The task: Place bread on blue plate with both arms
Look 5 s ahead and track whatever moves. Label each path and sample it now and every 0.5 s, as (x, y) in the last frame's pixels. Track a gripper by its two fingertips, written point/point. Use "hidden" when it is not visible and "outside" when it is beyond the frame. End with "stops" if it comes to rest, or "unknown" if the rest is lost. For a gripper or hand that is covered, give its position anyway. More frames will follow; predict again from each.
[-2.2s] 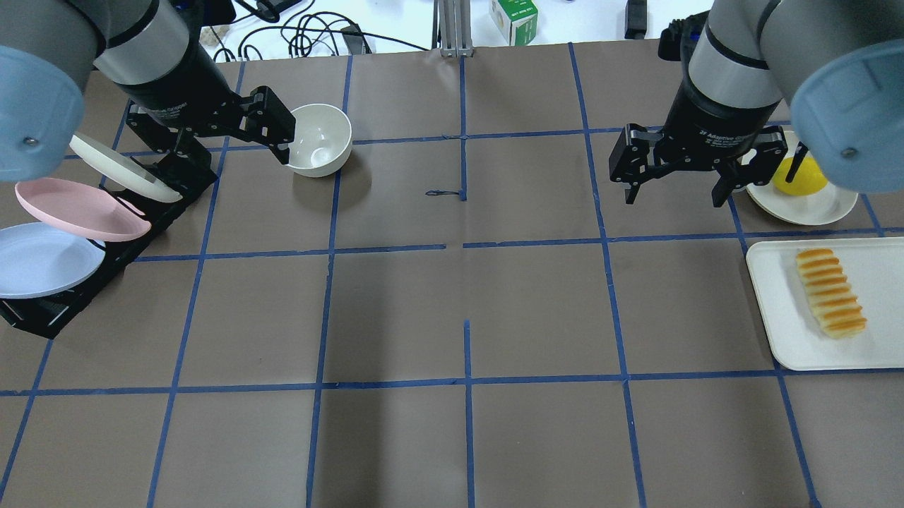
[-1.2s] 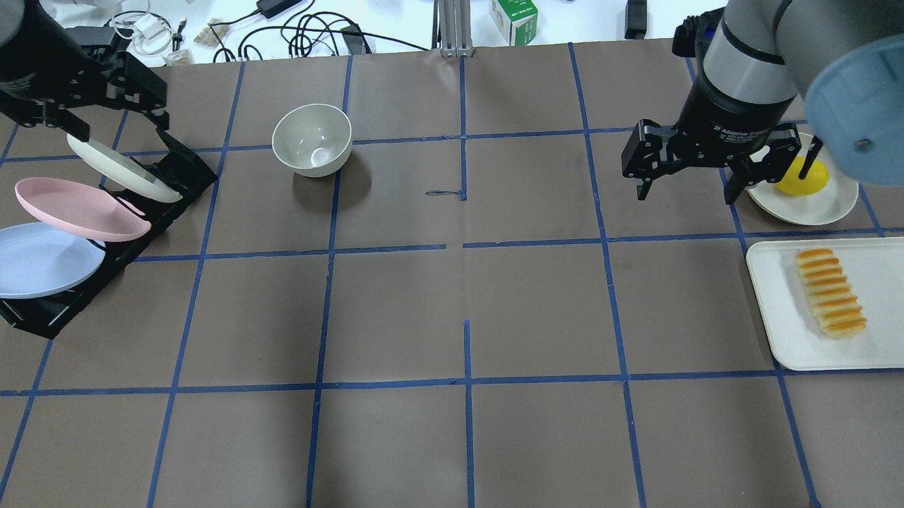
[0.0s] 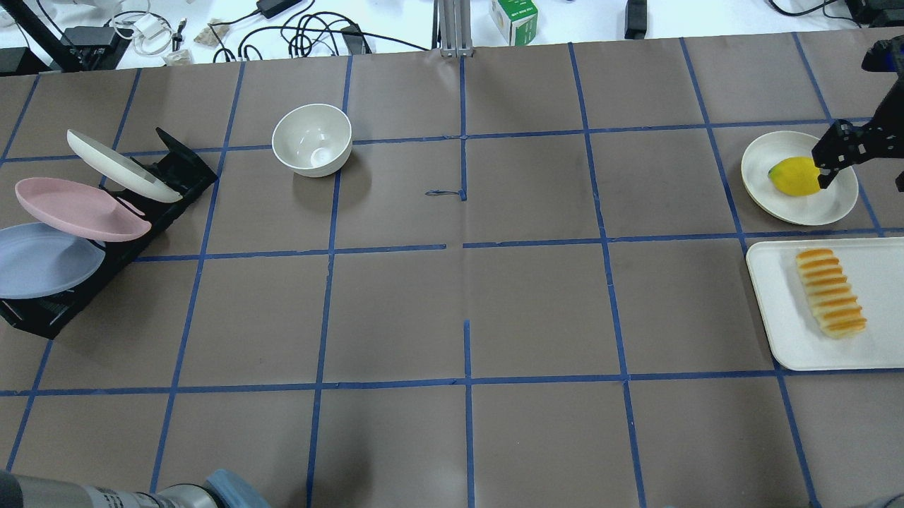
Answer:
blue plate: (37, 260) (36, 260) (36, 260) (29, 258) (12, 251) (3, 279) (78, 286) (227, 247) (377, 207) (429, 211) (449, 228)
ridged bread loaf: (831, 292) (831, 292) (831, 292) (831, 292) (831, 294) (837, 293) (838, 279) (828, 255) (818, 232) (742, 221) (644, 215)
robot's left gripper: outside outside outside outside outside outside outside (140, 258)/(140, 258) (328, 223)/(328, 223) (403, 249)/(403, 249) (404, 258)/(414, 247)
robot's right gripper: (824, 184)/(896, 188) (826, 213)/(890, 215) (800, 253)/(860, 253) (794, 272)/(851, 272) (796, 281)/(848, 281) (817, 283)/(830, 283) (839, 264)/(850, 264) (843, 232)/(851, 232) (815, 215)/(824, 215) (727, 201)/(736, 202) (637, 195)/(645, 197)

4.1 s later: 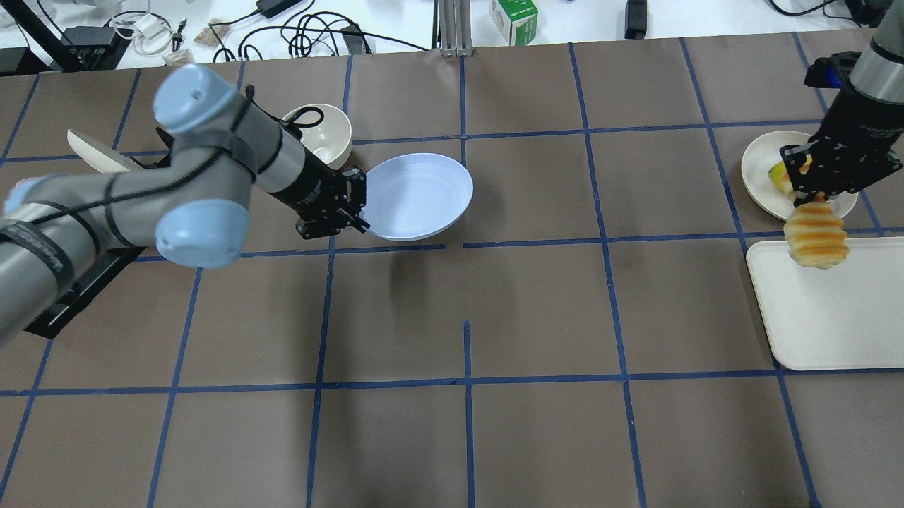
blue plate: (414, 198) (434, 215) (452, 231) stops
ridged bread loaf: (815, 226) (717, 220) (620, 215) (528, 221) (475, 225) (456, 226) (459, 228) stops
robot's left gripper: (360, 227)/(360, 227) (407, 254)/(407, 254) (399, 249)/(416, 230) (342, 174)/(387, 140) (251, 168)/(317, 146) (215, 172)/(291, 149) (207, 183)/(285, 160) (202, 186)/(280, 164) (186, 186)/(267, 167) stops
robot's right gripper: (798, 210)/(807, 211) (701, 198)/(711, 200) (619, 194)/(627, 196) (527, 201)/(534, 202) (469, 205)/(477, 206) (449, 207)/(457, 208) (428, 206)/(469, 208) (425, 185)/(476, 188) (497, 144)/(555, 151) (579, 113)/(645, 126) (599, 112)/(674, 121)

